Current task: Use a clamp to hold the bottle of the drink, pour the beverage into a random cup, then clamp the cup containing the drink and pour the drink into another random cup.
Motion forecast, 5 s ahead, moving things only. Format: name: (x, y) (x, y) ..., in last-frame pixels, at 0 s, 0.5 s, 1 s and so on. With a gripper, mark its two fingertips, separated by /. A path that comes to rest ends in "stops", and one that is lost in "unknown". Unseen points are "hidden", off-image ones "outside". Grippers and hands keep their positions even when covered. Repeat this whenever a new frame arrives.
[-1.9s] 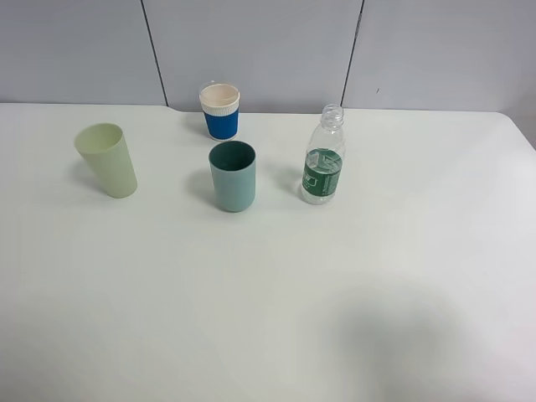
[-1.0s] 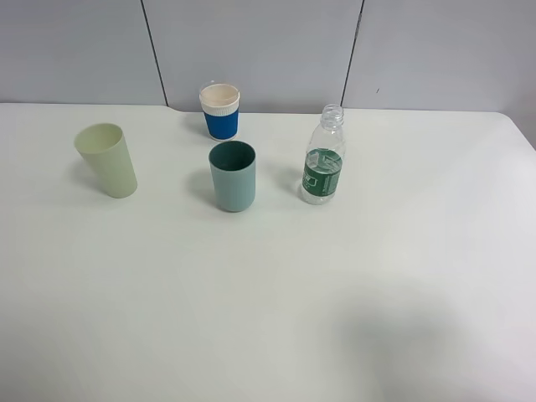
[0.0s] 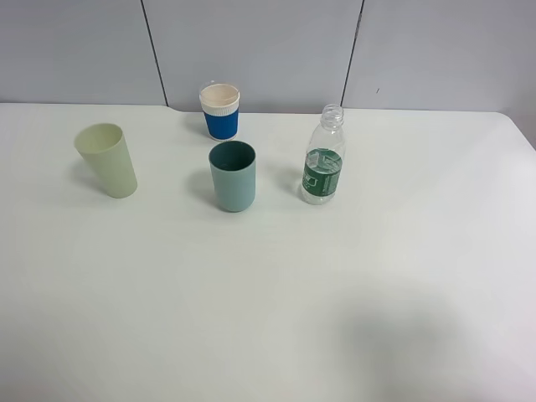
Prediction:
left gripper: outside outside outside (77, 240)/(23, 190) (128, 245)/(68, 199) (154, 241)/(93, 203) (172, 234)/(116, 195) (200, 225)/(145, 192) (219, 202)/(165, 168) (229, 202)/(177, 169) (239, 203)/(189, 170)

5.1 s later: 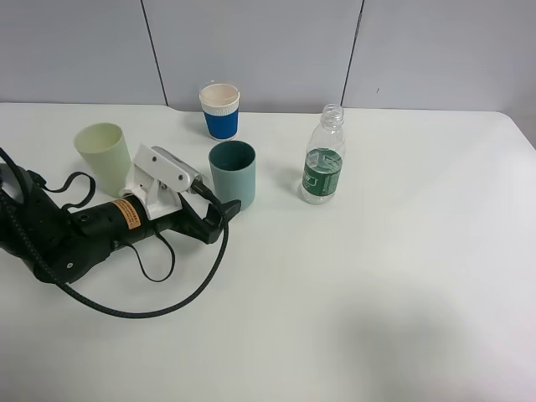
teal cup: (233, 176) (233, 176) (233, 176) (233, 176) (235, 177) (222, 173) (169, 176) (104, 184) (63, 165) (33, 143) (30, 117)
left gripper: (240, 203)/(191, 170) (254, 195)/(205, 164) (268, 183)/(219, 152) (269, 189)/(223, 158) (265, 188)/(224, 161) (250, 183)/(209, 160) (200, 185)/(154, 165) (140, 190)/(87, 173) (99, 169)/(46, 157) (68, 145)/(15, 135) (64, 122)/(11, 109)

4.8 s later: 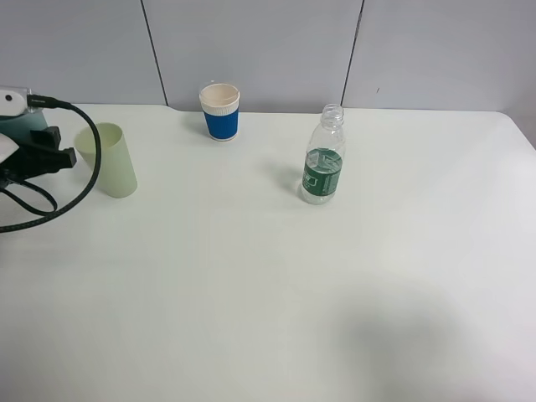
teal cup: (23, 128) (37, 105) (47, 91) (45, 91) (37, 91) (38, 91) (38, 90) (40, 88) stops
left gripper: (58, 131)/(5, 120) (71, 112)/(18, 98) (80, 105)/(27, 84) (76, 111)/(26, 83) (66, 115)/(17, 81) (64, 121)/(16, 77) (63, 124)/(14, 74) (61, 127)/(15, 70) (60, 129)/(18, 66) (59, 129)/(20, 64) (57, 129)/(21, 62)

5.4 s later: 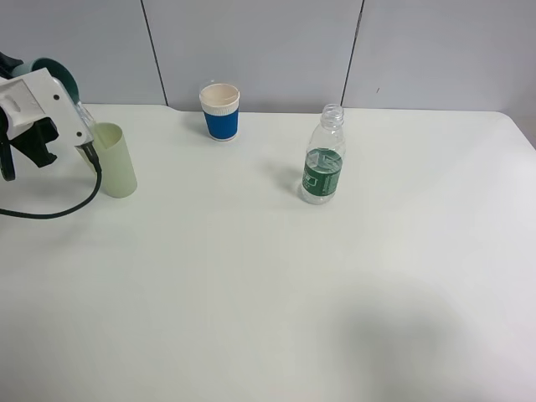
teal cup: (42, 84) (42, 81) (41, 79) (41, 77) (43, 75) (44, 72) (48, 72) (50, 73) (51, 79) (47, 67) (41, 48)
left gripper: (56, 129)/(23, 61) (53, 128)/(22, 57) (50, 127)/(21, 53) (46, 125)/(21, 49) (43, 123)/(23, 45) (39, 120)/(26, 41) (40, 119)/(30, 39) (43, 119)/(33, 39) (52, 127)/(34, 49) (60, 109)/(27, 49) (66, 82)/(17, 45)

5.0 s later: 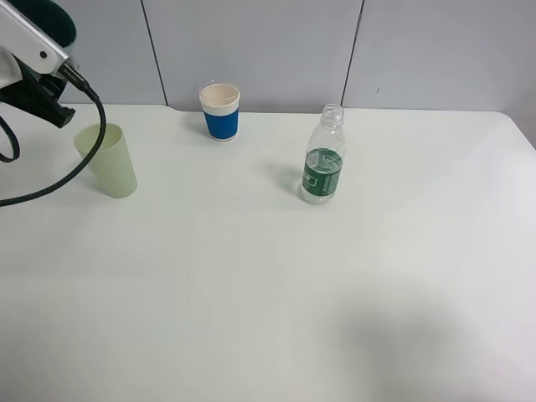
teal cup: (41, 48) (82, 55) (148, 74) (172, 115) (197, 158) (211, 197) (214, 213) stops
left gripper: (66, 82)/(17, 45) (123, 78)/(57, 52) (188, 93)/(124, 63) (210, 130)/(152, 103) (231, 172)/(180, 146) (241, 211)/(195, 185) (242, 227)/(198, 200) (242, 227)/(198, 200) (242, 232)/(195, 187) (224, 228)/(177, 182) (207, 223)/(159, 176)

